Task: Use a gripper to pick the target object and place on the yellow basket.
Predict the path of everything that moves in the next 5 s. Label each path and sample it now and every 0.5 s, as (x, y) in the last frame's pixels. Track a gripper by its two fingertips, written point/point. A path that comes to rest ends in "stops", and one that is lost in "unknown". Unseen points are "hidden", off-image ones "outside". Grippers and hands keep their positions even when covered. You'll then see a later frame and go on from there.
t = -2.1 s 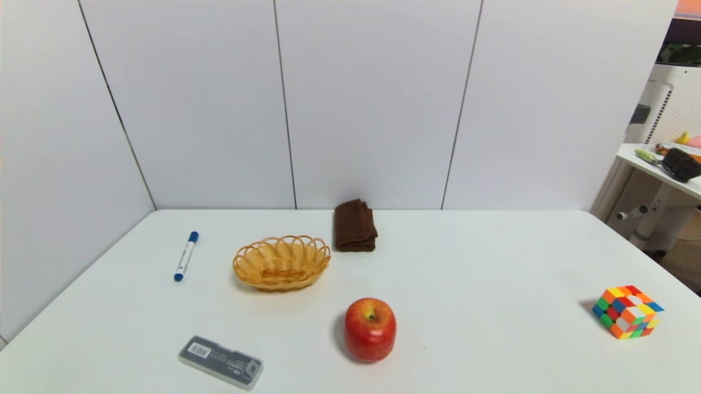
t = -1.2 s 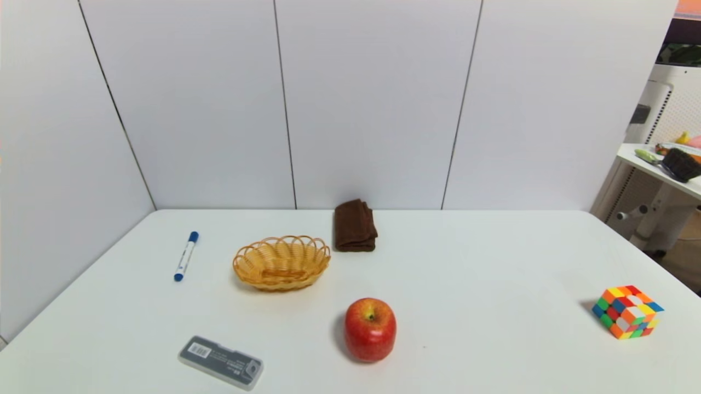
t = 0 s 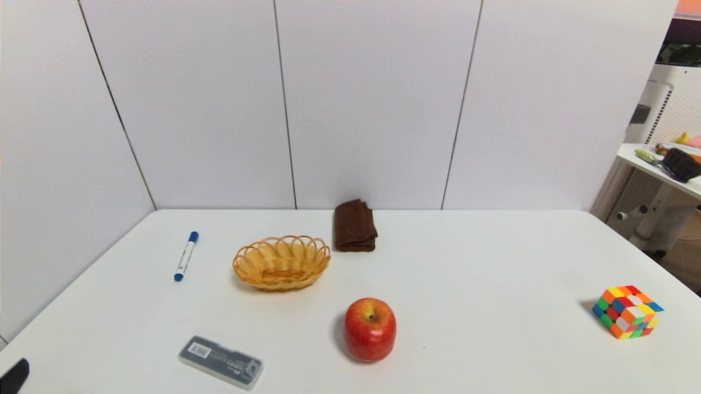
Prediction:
black robot gripper: (27, 366)/(24, 360) (26, 173)/(24, 165) (197, 93)/(196, 87) (294, 98)/(293, 92) (359, 129)/(357, 124) (401, 156)/(398, 151) (397, 174)/(392, 169) (384, 199)/(377, 194) (378, 207)/(355, 202) (373, 214)/(343, 210) (372, 219)/(340, 216)

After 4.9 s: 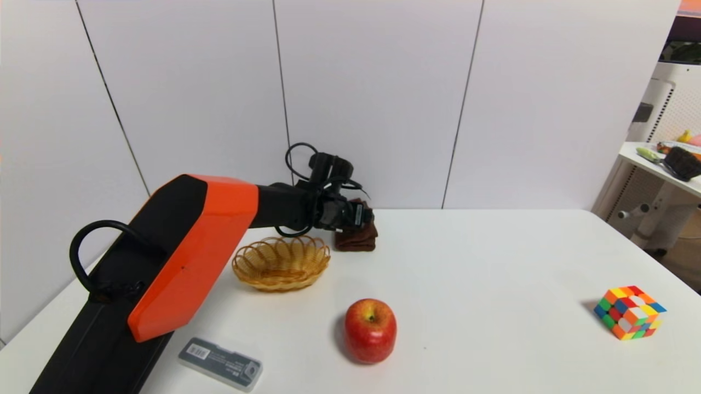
brown folded towel: (355, 227) (355, 227) (355, 226) (355, 225) (354, 221) (343, 197) (267, 150) (239, 155) (251, 210) (266, 238) (269, 244)
black robot gripper: (371, 218)/(340, 214) (374, 224)/(341, 220) (371, 225)/(345, 221) (366, 226)/(350, 222) (362, 223)/(353, 220) (351, 197)/(344, 193) (278, 150)/(272, 143) (249, 158)/(248, 147) (249, 216)/(255, 203) (261, 242)/(266, 228) (264, 240)/(271, 213)

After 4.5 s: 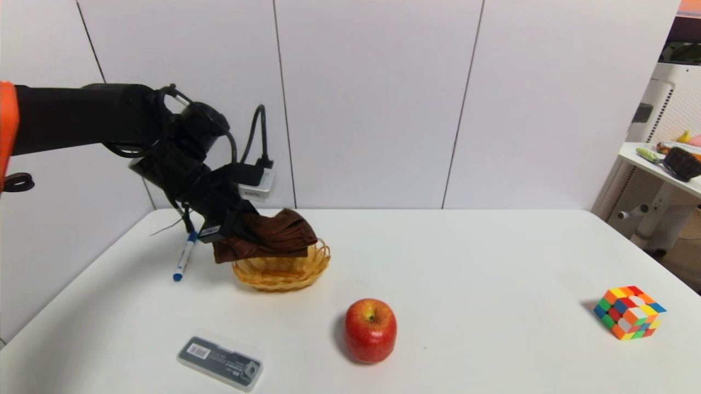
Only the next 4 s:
brown folded towel: (266, 238) (269, 244) (271, 251) stops
black robot gripper: (261, 242)/(266, 229) (264, 240)/(271, 214) (267, 239)/(276, 198) (235, 246)/(244, 203) (133, 272)/(138, 248) (51, 293)/(53, 285) outside outside outside

